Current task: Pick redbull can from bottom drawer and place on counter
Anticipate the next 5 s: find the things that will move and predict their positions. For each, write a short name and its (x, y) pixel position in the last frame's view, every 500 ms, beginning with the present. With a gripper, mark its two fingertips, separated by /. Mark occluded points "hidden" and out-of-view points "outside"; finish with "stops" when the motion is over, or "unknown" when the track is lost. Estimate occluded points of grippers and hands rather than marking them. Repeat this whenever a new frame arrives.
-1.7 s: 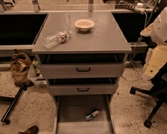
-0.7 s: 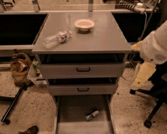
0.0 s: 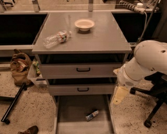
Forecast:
robot gripper: (114, 104)/(114, 71) (110, 104)/(111, 72) (105, 103)/(109, 74) (102, 103)/(107, 76) (100, 102)/(106, 76) (97, 105)/(103, 81) (93, 111)/(99, 89) (90, 117)/(96, 95) (89, 118)/(96, 95) (88, 118)/(95, 96) (87, 118)/(95, 96)

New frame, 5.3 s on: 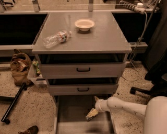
blue and silver Red Bull can: (92, 115) (92, 115) (92, 115) (92, 115) (92, 115) (92, 115) (92, 115) (92, 115) (91, 114) (92, 112) (93, 110)
robot gripper: (87, 117)/(95, 96) (88, 118)/(94, 98) (88, 118)/(94, 98) (90, 119)/(94, 100) (92, 120)/(94, 101) (92, 121)/(94, 102) (93, 122)/(94, 104) (92, 120)/(93, 107) (92, 117)/(92, 109) (93, 115)/(93, 108) (94, 114)/(95, 106)

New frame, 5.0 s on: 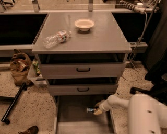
blue and silver Red Bull can: (93, 110) (96, 100) (101, 98) (102, 97) (100, 93) (97, 87) (93, 83) (95, 77) (97, 63) (98, 53) (97, 48)
robot gripper: (94, 114)/(95, 106) (96, 105)/(99, 97) (101, 103)/(104, 95) (102, 102)/(106, 93) (101, 98)/(104, 88) (97, 93)/(100, 82) (93, 89)/(96, 78) (95, 83)/(98, 71) (97, 69)/(100, 57) (98, 59)/(101, 46) (97, 55)/(99, 41)

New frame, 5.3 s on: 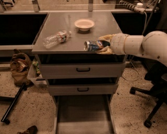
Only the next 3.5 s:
blue and silver Red Bull can: (96, 45) (96, 35) (94, 30) (92, 37) (91, 40) (91, 40) (90, 39) (89, 36)
robot gripper: (96, 53)/(98, 38) (96, 42)/(98, 27) (96, 36)/(96, 23) (95, 42)/(93, 30) (95, 44)/(91, 33) (94, 45)/(91, 34) (93, 44)/(90, 32) (96, 46)/(89, 22)

